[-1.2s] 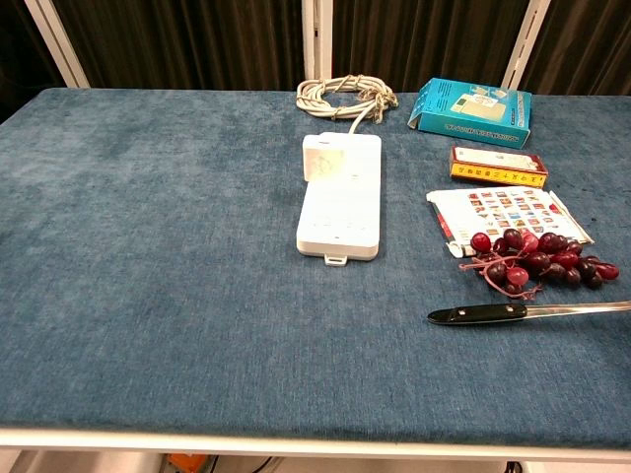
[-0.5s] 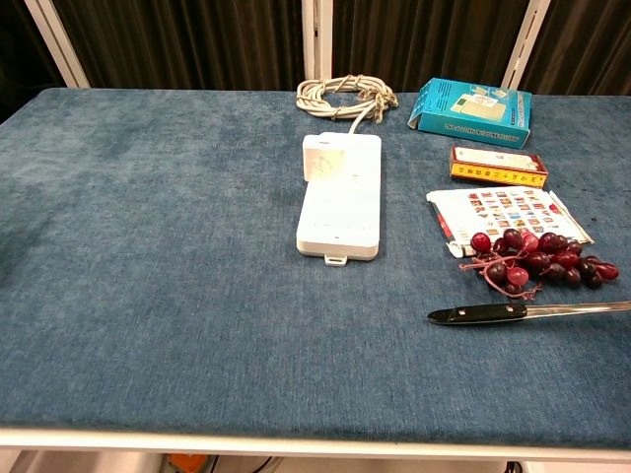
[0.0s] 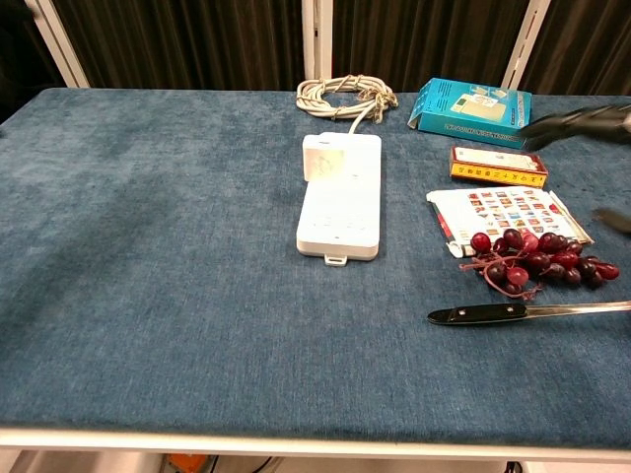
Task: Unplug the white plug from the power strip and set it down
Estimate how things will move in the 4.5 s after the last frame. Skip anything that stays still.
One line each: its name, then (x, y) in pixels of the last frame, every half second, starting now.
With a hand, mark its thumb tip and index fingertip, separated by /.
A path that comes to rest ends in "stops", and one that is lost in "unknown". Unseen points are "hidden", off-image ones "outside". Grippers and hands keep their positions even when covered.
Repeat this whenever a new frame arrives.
white plug: (323, 158) (323, 158) (323, 158) (322, 158) (320, 158) (318, 158) (318, 156) (316, 147) (280, 135) (247, 161)
left hand: outside (214, 139)/(265, 78) (291, 155)/(337, 115) (309, 164)/(349, 135) (322, 168)/(350, 149) (328, 165)/(341, 155) (328, 159)/(340, 148) (327, 150)/(340, 138) (288, 138)/(300, 124) (230, 141)/(262, 88)
right hand: (595, 214)/(517, 134) (421, 257)/(353, 201) (379, 260)/(323, 209) (367, 260)/(313, 211) (363, 259)/(309, 211) (361, 259)/(308, 213) (364, 260)/(310, 215) (366, 262)/(312, 217) (373, 245)/(317, 196) (438, 192)/(380, 115)

